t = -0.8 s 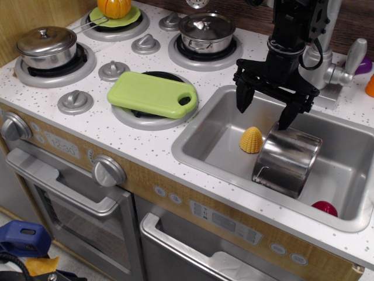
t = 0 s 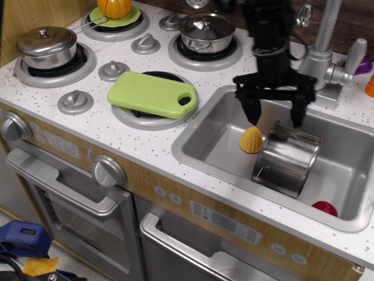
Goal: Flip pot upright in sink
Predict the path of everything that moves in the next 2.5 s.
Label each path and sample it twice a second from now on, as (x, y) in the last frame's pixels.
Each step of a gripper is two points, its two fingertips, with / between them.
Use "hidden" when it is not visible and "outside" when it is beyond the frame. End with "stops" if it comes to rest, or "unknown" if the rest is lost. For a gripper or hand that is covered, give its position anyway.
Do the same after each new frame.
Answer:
tall steel pot: (287, 160) (287, 160) (297, 164) (319, 165) (297, 161) (274, 157)
black robot gripper: (254, 124)/(296, 127) (264, 137)/(307, 133) (277, 146)/(325, 143) (301, 158)/(347, 147) (291, 151)/(328, 145) (281, 144)/(310, 143)

